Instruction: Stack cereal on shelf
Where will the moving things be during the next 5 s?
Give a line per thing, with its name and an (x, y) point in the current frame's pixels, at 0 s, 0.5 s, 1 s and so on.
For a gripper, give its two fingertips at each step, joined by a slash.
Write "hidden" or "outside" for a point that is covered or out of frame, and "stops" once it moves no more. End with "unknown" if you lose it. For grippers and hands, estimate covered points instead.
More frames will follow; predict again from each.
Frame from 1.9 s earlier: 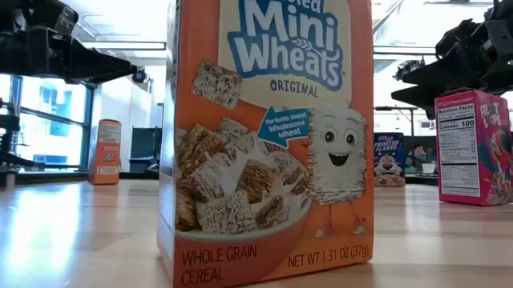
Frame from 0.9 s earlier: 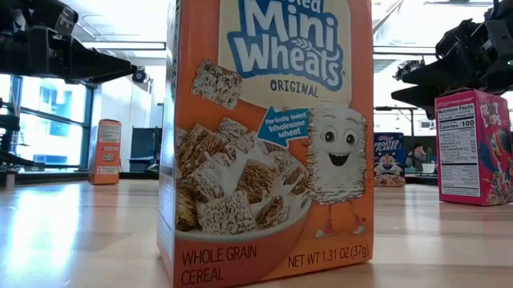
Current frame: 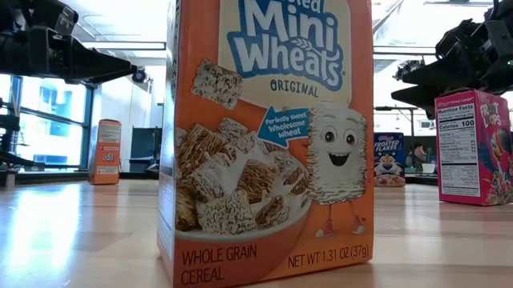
robot's left gripper: (138, 69)/(131, 66) (138, 69)/(131, 66) (138, 69)/(131, 66) (138, 69)/(131, 66) (138, 69)/(131, 66) (138, 69)/(131, 66) (138, 69)/(131, 66) (138, 69)/(131, 66) (138, 70)/(131, 65) (137, 49)/(130, 40) (147, 20)/(141, 6)

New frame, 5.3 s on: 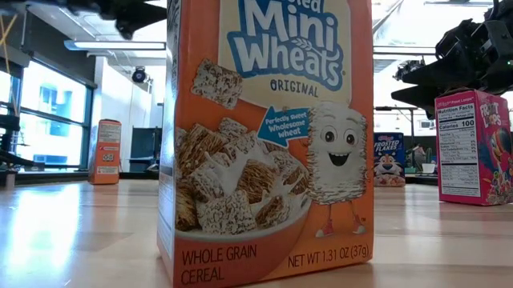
robot's left gripper: (176, 12)/outside (199, 16)/outside (215, 28)/(224, 12) (228, 51)/(238, 35) (237, 69)/(249, 53) (240, 84)/(258, 63) (246, 104)/(266, 89) (247, 120)/(267, 109) (252, 119)/(263, 112) (251, 97)/(258, 92) (228, 45)/(230, 42)

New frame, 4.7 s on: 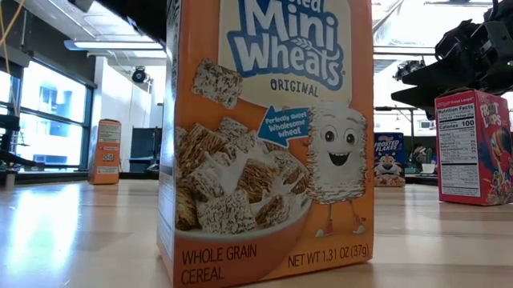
robot's left gripper: (242, 76)/(247, 71) (219, 31)/(221, 29) (204, 22)/(206, 23) (200, 28)/(201, 30) (204, 36)/(205, 36) (210, 61)/(210, 58) (210, 80)/(209, 77) (211, 86)/(211, 83) (212, 91)/(212, 87) (211, 94)/(211, 89) (206, 73)/(206, 69)

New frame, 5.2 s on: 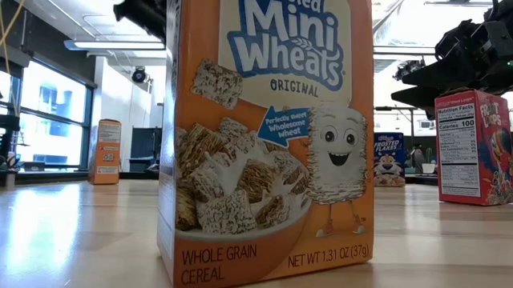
robot's left gripper: (203, 58)/(204, 51) (213, 18)/(211, 6) outside outside outside outside outside (235, 13)/outside (236, 17)/outside (234, 7)/outside (229, 1)/outside
robot's right gripper: (401, 81)/(391, 97) (401, 81)/(391, 97) (401, 81)/(391, 97) (401, 81)/(391, 97) (401, 81)/(391, 97) (401, 81)/(391, 97) (401, 81)/(391, 96) (407, 79)/(391, 97) (407, 77)/(391, 97) outside/(393, 29) outside/(373, 4)

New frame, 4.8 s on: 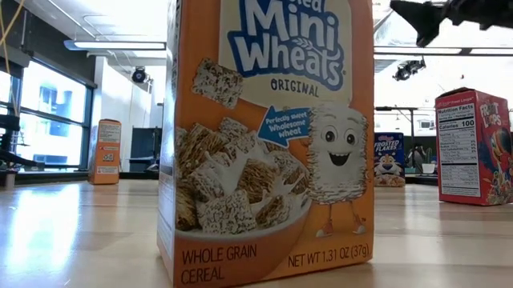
robot's left gripper: outside (217, 13)/outside (214, 15)/(215, 3) (214, 15)/(215, 3) (215, 15)/(216, 2) (215, 15)/(216, 2) (215, 15)/(216, 2) (215, 15)/(216, 2) (213, 11)/outside (214, 31)/(220, 24) (212, 40)/(220, 35)
robot's right gripper: outside/(387, 3) outside/(351, 15) outside/(326, 19) (336, 41)/(313, 64) (330, 85)/(308, 101) (328, 97)/(310, 109) (325, 99)/(313, 107) (304, 67)/(295, 77) (278, 39)/(275, 48) (271, 40)/(273, 44) (278, 49)/(280, 51)

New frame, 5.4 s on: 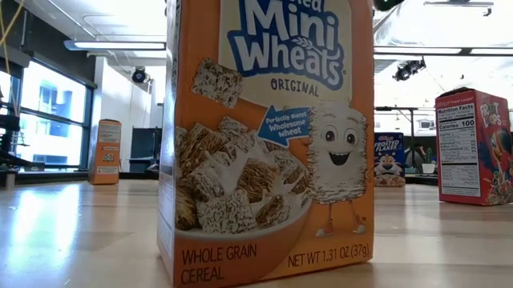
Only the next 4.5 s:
robot's right gripper: (272, 43)/(275, 44) (271, 68)/(273, 68) (275, 76)/(276, 76) (276, 77)/(277, 77) (277, 81)/(278, 81) (277, 83)/(278, 83) (276, 83)/(279, 82) (280, 71)/(283, 71) (290, 63)/(292, 66) (293, 71)/(294, 76)

